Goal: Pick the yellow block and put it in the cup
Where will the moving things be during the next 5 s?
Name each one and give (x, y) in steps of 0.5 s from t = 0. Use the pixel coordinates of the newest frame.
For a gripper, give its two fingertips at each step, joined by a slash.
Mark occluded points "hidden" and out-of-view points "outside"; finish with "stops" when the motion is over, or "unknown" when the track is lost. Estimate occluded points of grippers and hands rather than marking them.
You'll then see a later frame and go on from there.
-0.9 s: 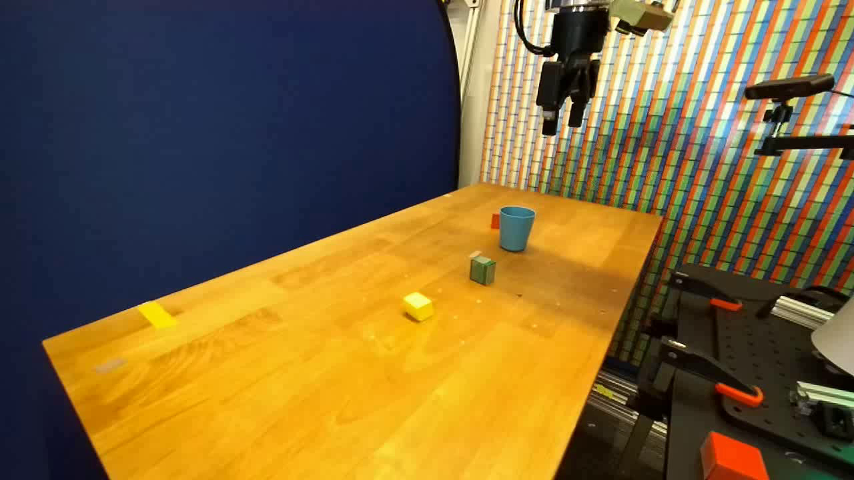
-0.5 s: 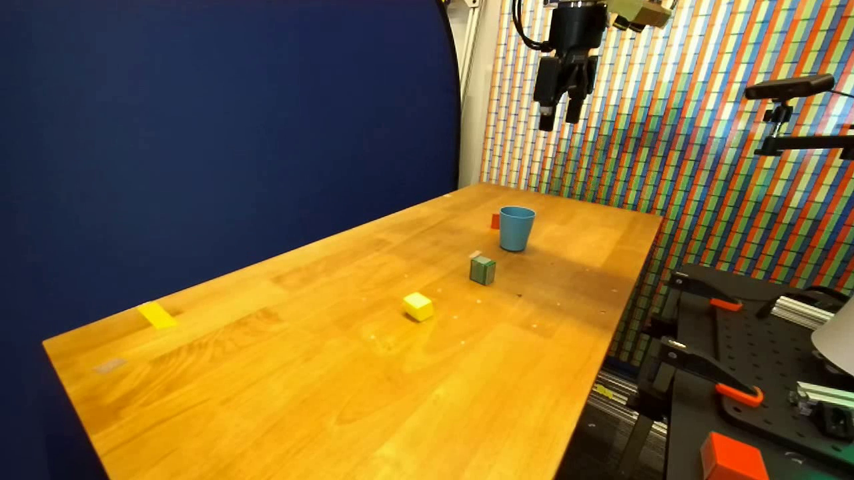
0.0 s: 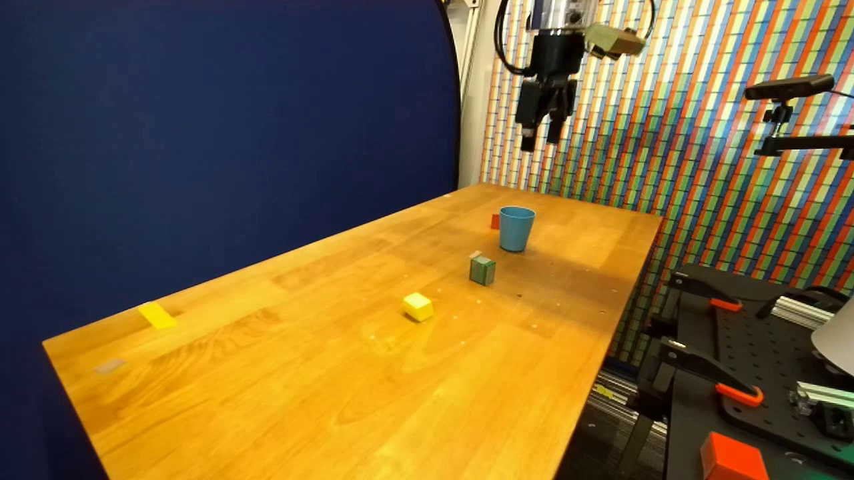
yellow block: (419, 307) (419, 307) (419, 307) (419, 307) (419, 307) (421, 309) (423, 311) (437, 267) (471, 207) (504, 185) (523, 210)
gripper: (551, 143)/(528, 152) (490, 231)/(472, 244) (421, 272)/(404, 291) (411, 277)/(392, 297) (424, 285)/(402, 305) (431, 298)/(410, 320) (434, 315)/(423, 327) (447, 266)/(437, 274) (478, 208)/(467, 214) (511, 187)/(499, 192) (541, 198)/(525, 204)

